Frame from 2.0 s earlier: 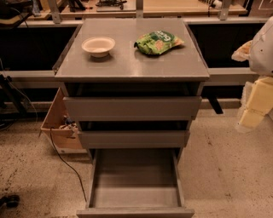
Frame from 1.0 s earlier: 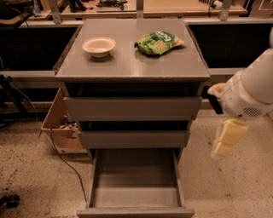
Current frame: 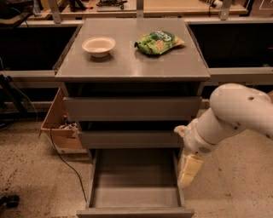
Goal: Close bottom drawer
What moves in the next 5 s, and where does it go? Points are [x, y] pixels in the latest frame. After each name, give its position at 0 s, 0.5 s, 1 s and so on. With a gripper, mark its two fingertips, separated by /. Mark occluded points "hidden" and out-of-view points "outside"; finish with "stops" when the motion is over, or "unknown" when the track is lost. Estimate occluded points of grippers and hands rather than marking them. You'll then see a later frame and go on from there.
robot gripper: [174, 130]/[183, 186] [167, 143]/[175, 197] [164, 148]/[171, 201] [160, 153]/[169, 204] [157, 159]/[166, 208] [152, 163]/[161, 210] [144, 166]/[153, 209] [142, 169]/[150, 211] [142, 173]/[149, 214] [143, 178]/[149, 216] [147, 183]/[150, 216]

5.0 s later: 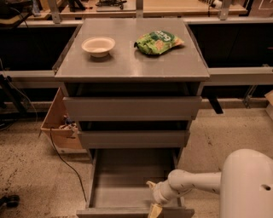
gray cabinet drawer: [135, 184] [135, 184] [135, 184] [135, 182] [135, 177] [135, 172] [135, 169] stops
robot gripper: [147, 183]/[150, 216] [148, 184]/[152, 216] [148, 184]/[151, 216] [146, 189]/[147, 215] [144, 186]/[145, 202] [143, 176]/[143, 192] [143, 163]/[144, 193] [145, 163]/[147, 200] [145, 163]/[147, 200] [144, 162]/[145, 192] [143, 165]/[144, 186]

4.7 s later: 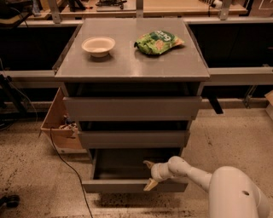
robot gripper: [143, 162]/[145, 190] [143, 166]/[143, 183] [142, 171]/[142, 177] [142, 168]/[142, 171] [142, 162]/[143, 176] [146, 165]/[147, 189] [150, 176]/[150, 191] [153, 186]/[153, 188] [152, 186]/[152, 188] [151, 184]/[151, 186] [151, 182]/[150, 184]

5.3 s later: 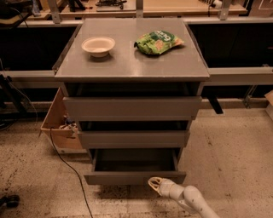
gray cabinet drawer: [135, 166] [135, 165] [135, 164] [135, 163] [135, 161] [135, 160] [135, 159] stops
robot gripper: [149, 180]/[148, 182] [148, 179]/[147, 180] [146, 176]/[145, 178] [144, 173]/[143, 175] [142, 170]/[141, 172] [138, 167]/[138, 169] [138, 164]/[137, 166] [136, 163]/[135, 165] [135, 160]/[135, 162] [137, 162]/[136, 164] [140, 167]/[139, 169]

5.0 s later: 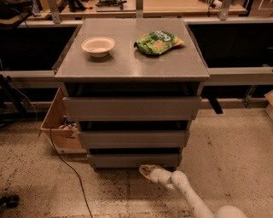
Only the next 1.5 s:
robot gripper: [140, 167]/[139, 169] [153, 171]/[152, 173] [173, 174]/[171, 176] [186, 176]/[185, 178]

